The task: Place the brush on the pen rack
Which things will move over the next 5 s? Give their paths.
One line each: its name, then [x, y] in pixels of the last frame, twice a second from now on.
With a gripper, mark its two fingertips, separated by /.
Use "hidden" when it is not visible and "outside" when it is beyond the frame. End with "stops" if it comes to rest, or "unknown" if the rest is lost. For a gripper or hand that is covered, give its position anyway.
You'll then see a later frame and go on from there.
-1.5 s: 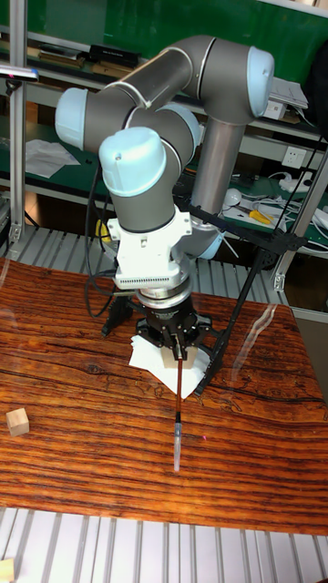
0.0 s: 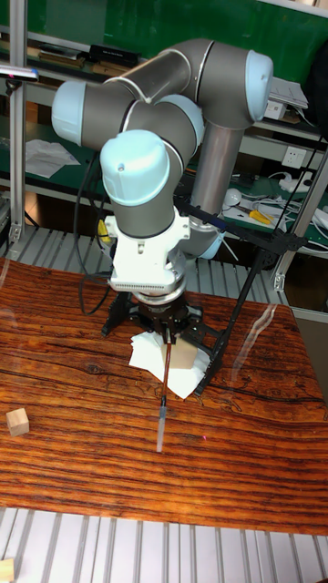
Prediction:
brown brush with clear cap: [164, 396] [168, 390] [172, 383] [167, 388] [160, 392] [153, 394] [146, 396] [157, 396] [180, 394] [202, 391] [208, 388]
black two-finger gripper: [166, 342]/[174, 343] [166, 336]/[174, 336] [167, 330]/[175, 330] [165, 335]/[173, 335] [161, 338]/[169, 338] [157, 340]/[165, 341] [152, 343]/[161, 344] [162, 342]/[170, 342] [182, 340]/[190, 338] [201, 337]/[209, 334] [205, 334]/[213, 331]

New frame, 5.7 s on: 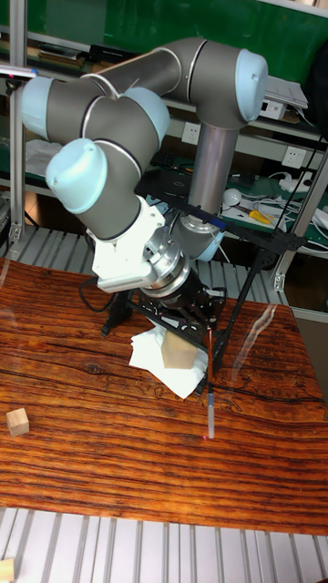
brown brush with clear cap: [211, 383] [213, 379] [214, 376] [211, 373] [209, 369] [207, 370] [205, 371] [200, 372] [196, 373] [195, 376] [196, 381]
black two-finger gripper: [206, 329]/[214, 325] [208, 326]/[216, 322] [208, 323]/[215, 320] [204, 321]/[211, 317] [200, 318]/[208, 314] [198, 319]/[204, 315] [195, 320]/[202, 316] [191, 322]/[198, 318] [188, 323]/[195, 319] [188, 326]/[195, 322] [189, 330]/[196, 326]

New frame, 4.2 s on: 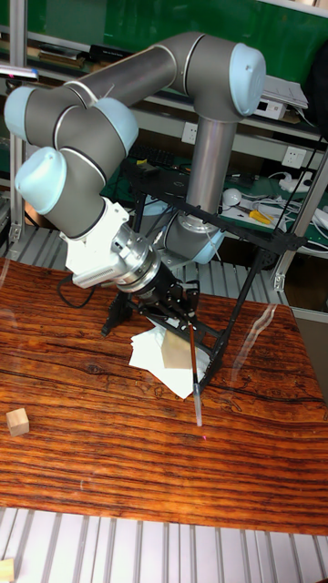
brown brush with clear cap: [195, 373] [196, 378] [196, 383] [198, 388] [203, 394] [208, 400] [211, 405] [213, 410] [216, 415] [221, 419] [227, 423]
black two-finger gripper: [187, 324]/[194, 320] [188, 328]/[196, 324] [190, 332]/[197, 328] [192, 337]/[200, 332] [197, 342]/[204, 338] [201, 347]/[208, 343] [204, 351]/[212, 346] [208, 355]/[215, 350] [211, 359]/[218, 354] [215, 362]/[223, 356] [220, 364]/[227, 358]

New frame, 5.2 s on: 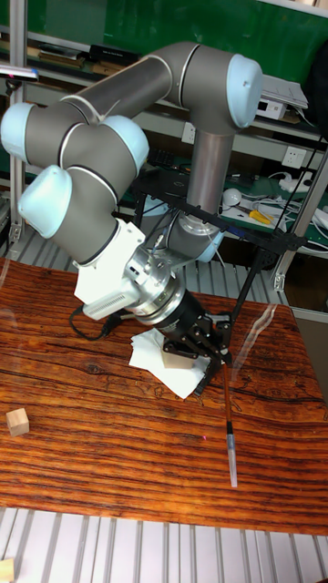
brown brush with clear cap: [230, 424] [232, 419] [234, 414] [236, 408] [236, 410] [237, 411] [235, 405] [231, 394] [227, 389] [223, 392] [220, 395]
black two-finger gripper: [222, 365]/[229, 359] [223, 360]/[230, 354] [224, 355]/[231, 350] [225, 350]/[232, 345] [225, 351]/[232, 346] [225, 352]/[233, 347] [223, 348]/[230, 342] [219, 339]/[226, 333] [215, 335]/[222, 329] [211, 338]/[217, 333] [208, 341]/[215, 336]

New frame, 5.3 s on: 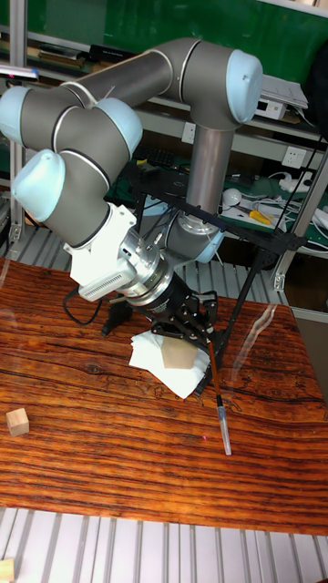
brown brush with clear cap: [219, 396] [224, 396] [229, 396] [238, 381] [248, 367] [251, 359] [253, 353] [252, 349] [246, 349] [239, 348] [234, 345]
black two-finger gripper: [207, 342]/[214, 337] [210, 341]/[217, 336] [213, 341]/[219, 335] [221, 327]/[227, 321] [229, 313]/[236, 307] [233, 306]/[238, 300] [234, 300]/[240, 294] [233, 297]/[239, 291] [227, 298]/[233, 291] [221, 298]/[227, 291] [217, 295]/[223, 289]

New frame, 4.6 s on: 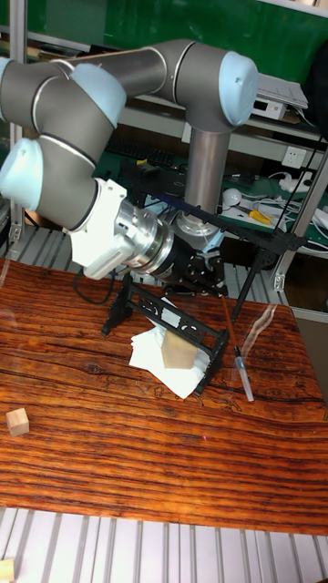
brown brush with clear cap: [237, 348] [233, 345] [230, 341] [220, 343] [214, 343] [210, 343] [207, 342] [203, 352] [198, 370] [192, 390] [185, 408]
black two-finger gripper: [219, 298]/[225, 291] [216, 295]/[223, 289] [213, 291]/[220, 286] [203, 294]/[210, 289] [197, 294]/[205, 290] [193, 293]/[202, 290] [190, 292]/[199, 290] [186, 300]/[195, 298] [182, 316]/[191, 314] [179, 335]/[188, 333] [176, 351]/[185, 349]

